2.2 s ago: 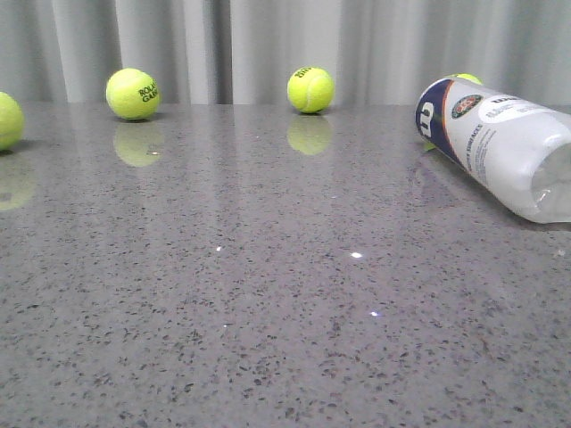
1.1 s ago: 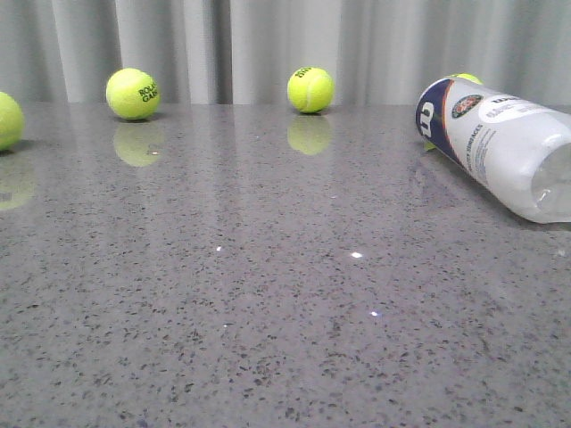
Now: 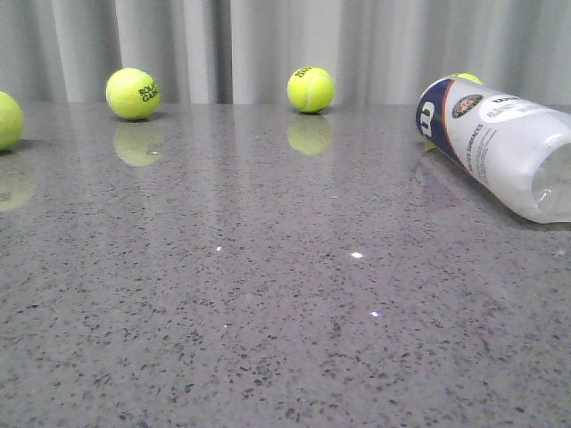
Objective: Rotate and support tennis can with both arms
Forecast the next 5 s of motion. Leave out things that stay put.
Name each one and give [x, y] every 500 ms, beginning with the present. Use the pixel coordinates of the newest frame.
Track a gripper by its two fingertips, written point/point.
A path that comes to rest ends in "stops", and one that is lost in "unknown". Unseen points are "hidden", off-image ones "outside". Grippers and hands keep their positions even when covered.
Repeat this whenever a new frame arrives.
white and blue tennis ball can: [501, 145] [501, 145] [503, 146] [497, 70] [391, 75] [310, 112] [305, 145] [302, 152] stops
right black gripper: outside [468, 58]/[554, 69] [450, 125]/[543, 114] [441, 73]/[519, 59] [354, 99]/[387, 79] [289, 150]/[288, 123] [290, 181]/[280, 148] [294, 185]/[280, 152] [294, 183]/[279, 146] [296, 155]/[273, 108] [294, 147]/[272, 98]

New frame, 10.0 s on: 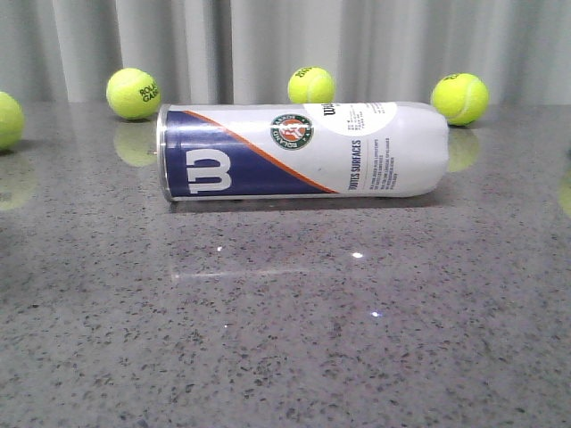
white and blue tennis ball can: [302, 151] [301, 149] [301, 150] [299, 143] [295, 132] [237, 132] [140, 141] [44, 149] [14, 139] [20, 112] [25, 97]
left black gripper: outside [89, 4]/[33, 82] [147, 52]/[104, 133] [190, 72]/[157, 142] [222, 72]/[196, 120] outside outside outside outside outside outside

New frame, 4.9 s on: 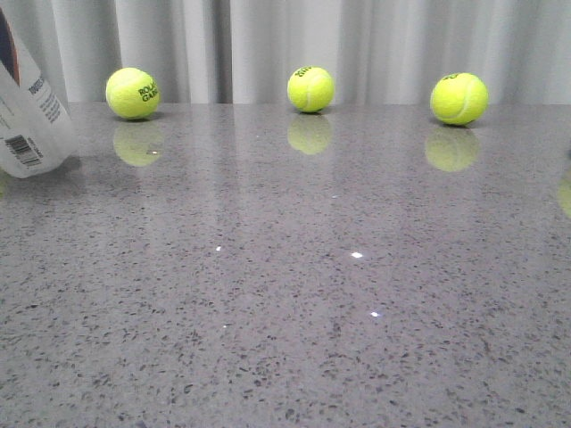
white and blue tennis ball can: [23, 100] [33, 88] [39, 82] stops

